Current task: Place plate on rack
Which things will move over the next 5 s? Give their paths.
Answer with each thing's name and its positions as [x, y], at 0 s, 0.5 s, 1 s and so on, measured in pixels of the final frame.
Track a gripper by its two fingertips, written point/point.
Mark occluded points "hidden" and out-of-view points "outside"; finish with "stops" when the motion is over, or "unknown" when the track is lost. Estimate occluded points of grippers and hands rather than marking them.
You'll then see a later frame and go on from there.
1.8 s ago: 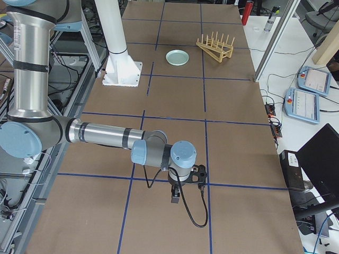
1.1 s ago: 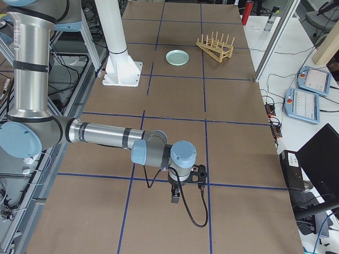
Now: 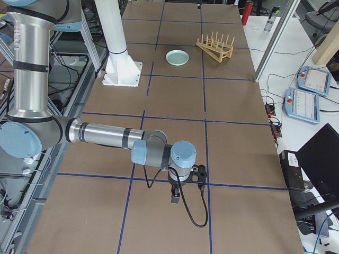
pale green plate: [177, 58] [177, 58] [177, 58] [177, 58] [177, 58] [177, 58] [177, 58] [180, 56] [183, 53] [194, 42] [208, 28]
robot's left gripper: [200, 12]/[199, 16] [194, 35]/[196, 40] [186, 51]/[189, 58] [182, 59]/[185, 66] [182, 61]/[184, 67] [180, 63]/[182, 68] [180, 64]/[181, 68] [180, 66]/[180, 66] [183, 62]/[183, 62] [199, 42]/[199, 42] [214, 21]/[214, 21]

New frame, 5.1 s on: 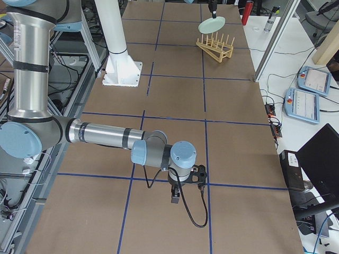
pale green plate: [211, 25] [219, 23] [227, 22] [232, 23] [230, 27] [229, 31] [227, 35] [226, 38] stops
robot's left gripper: [217, 19]/[217, 19] [226, 13]/[226, 13] [233, 11]/[233, 11] [234, 15]/[235, 15] [234, 19]/[234, 19] [232, 24]/[233, 23] [229, 30]/[229, 30] [227, 32]/[227, 31] [223, 34]/[227, 30] [212, 30]/[216, 30] [203, 20]/[202, 24]

